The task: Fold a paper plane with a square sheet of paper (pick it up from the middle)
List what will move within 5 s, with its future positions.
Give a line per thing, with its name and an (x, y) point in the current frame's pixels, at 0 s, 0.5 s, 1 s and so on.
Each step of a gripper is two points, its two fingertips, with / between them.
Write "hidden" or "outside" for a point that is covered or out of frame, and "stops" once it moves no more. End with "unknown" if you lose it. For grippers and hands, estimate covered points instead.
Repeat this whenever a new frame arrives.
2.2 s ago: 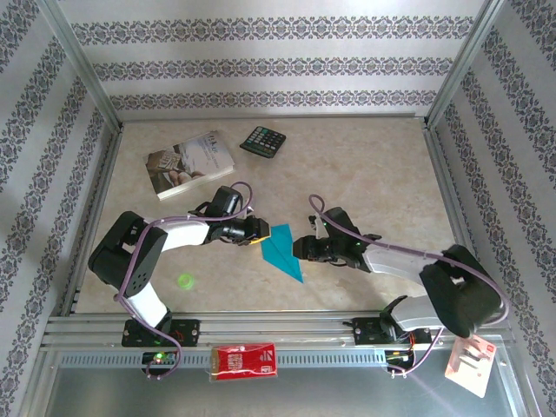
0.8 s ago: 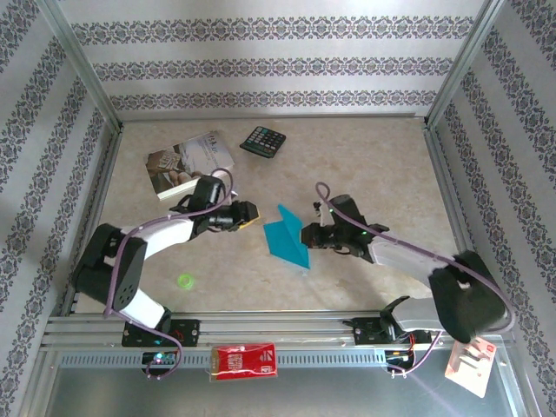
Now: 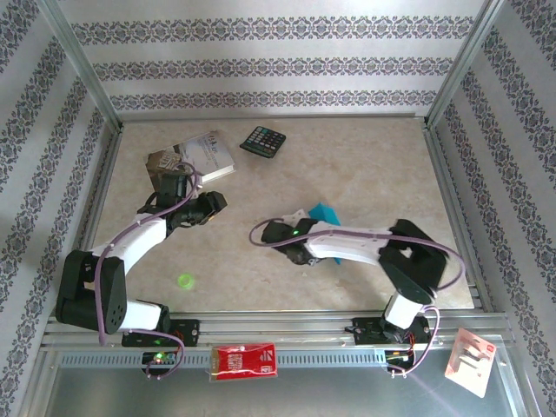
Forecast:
blue folded paper: (325, 228) (307, 237) (301, 238) (297, 237) (295, 235) (290, 233) (287, 233) stops
robot's left gripper: (219, 210)/(226, 204) (222, 219)/(229, 213) (269, 244)/(273, 242) (275, 246)/(278, 244) (289, 256)/(292, 254) (274, 250)/(278, 248) (278, 240)/(280, 240) (275, 245)/(276, 244) (275, 244)/(276, 244) (275, 244)/(277, 243) (274, 241)/(283, 242)
robot's right gripper: (320, 237)/(320, 237) (284, 242)/(292, 238) (311, 252)/(312, 252) (291, 251)/(291, 251) (320, 223)/(327, 226) (311, 231)/(324, 233) (301, 233)/(313, 238) (295, 237)/(306, 242) (296, 237)/(300, 239) stops

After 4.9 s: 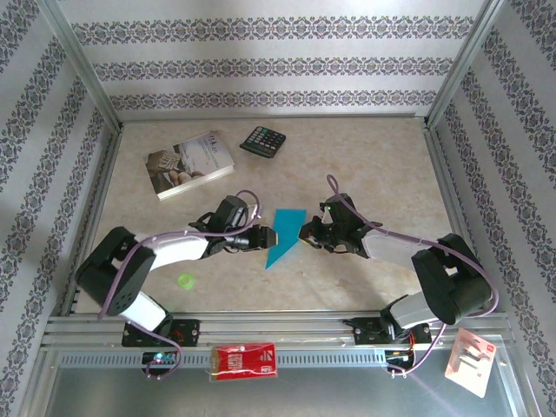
blue folded paper: (285, 234) (285, 235) (286, 234) (288, 235) (290, 236) (290, 237) (289, 236) (290, 237) (292, 239) (298, 245) (301, 249)
robot's left gripper: (270, 242)/(277, 241) (278, 244)/(289, 252) (281, 244)/(289, 251) (285, 245)/(288, 248) (287, 246)/(287, 246) (285, 247)/(288, 250) (280, 240)/(291, 252) (280, 243)/(286, 251) (286, 248)/(286, 248) (294, 254)/(294, 254) (298, 257)/(298, 257)
robot's right gripper: (299, 237)/(299, 237) (296, 237)/(297, 237) (296, 236)/(296, 237) (295, 236)/(296, 236) (297, 235)/(299, 236) (299, 235)/(299, 235) (299, 236)/(299, 236) (299, 236)/(299, 236) (299, 235)/(300, 236) (314, 217)/(319, 222) (314, 228)/(320, 232)

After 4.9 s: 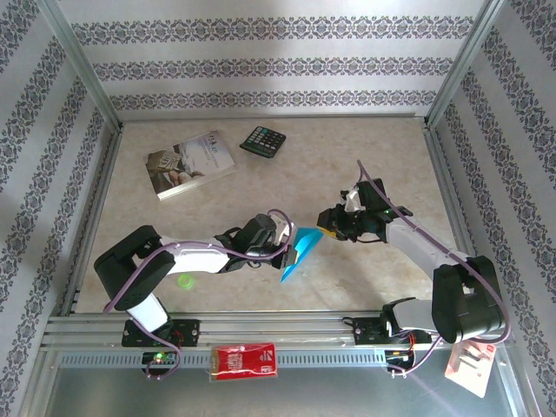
robot's right gripper: (315, 225)/(321, 229) (313, 233)/(320, 236) (310, 236)/(317, 239) (302, 237)/(308, 239) (299, 238)/(305, 239) (297, 239)/(302, 240) (295, 241)/(299, 241) (295, 242)/(300, 242) stops

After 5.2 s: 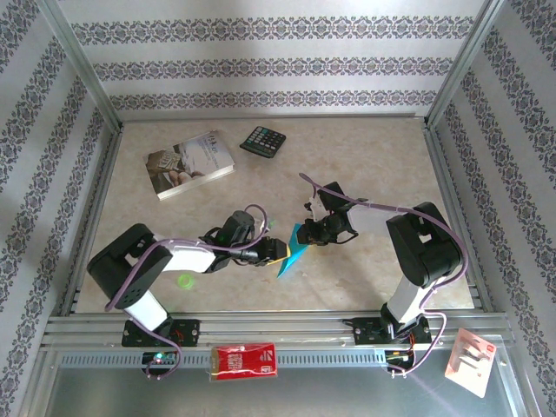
robot's left gripper: (284, 257)/(290, 255) (280, 268)/(291, 270) (280, 271)/(285, 272) (280, 273)/(284, 274) (280, 264)/(285, 265) (297, 268)/(299, 268) (294, 265)/(295, 265) (292, 264)/(293, 264) stops

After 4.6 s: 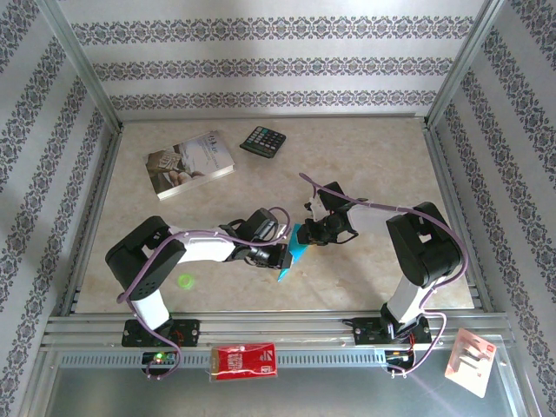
robot's left gripper: (290, 265)/(291, 265) (289, 264)/(290, 264) (288, 266)/(289, 266) (288, 265)/(290, 265) (291, 268)/(294, 268) (288, 273)/(292, 274) (287, 272)/(290, 273) (286, 271)/(288, 271) (286, 272)/(288, 273) (285, 273)/(287, 274) (283, 275)/(284, 276)

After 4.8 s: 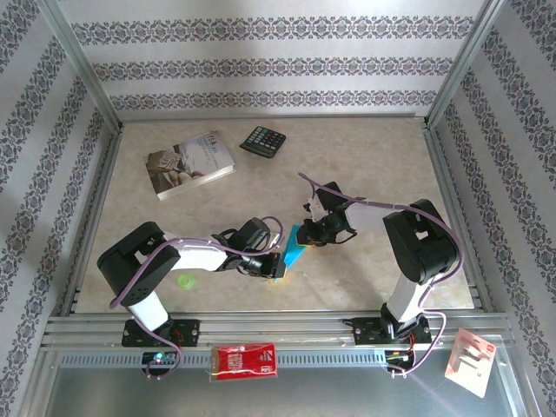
robot's left gripper: (283, 275)/(285, 275) (279, 278)/(281, 278) (273, 285)/(275, 285) (286, 274)/(288, 274) (282, 272)/(283, 272) (281, 273)/(281, 273) stops
robot's right gripper: (299, 243)/(303, 244) (299, 243)/(303, 244) (299, 243)/(303, 244) (299, 243)/(303, 244) (299, 243)/(303, 244) (298, 242)/(303, 243) (295, 235)/(300, 236) (287, 264)/(289, 264) (283, 264)/(284, 264) (283, 263)/(284, 264) (286, 259)/(287, 259)

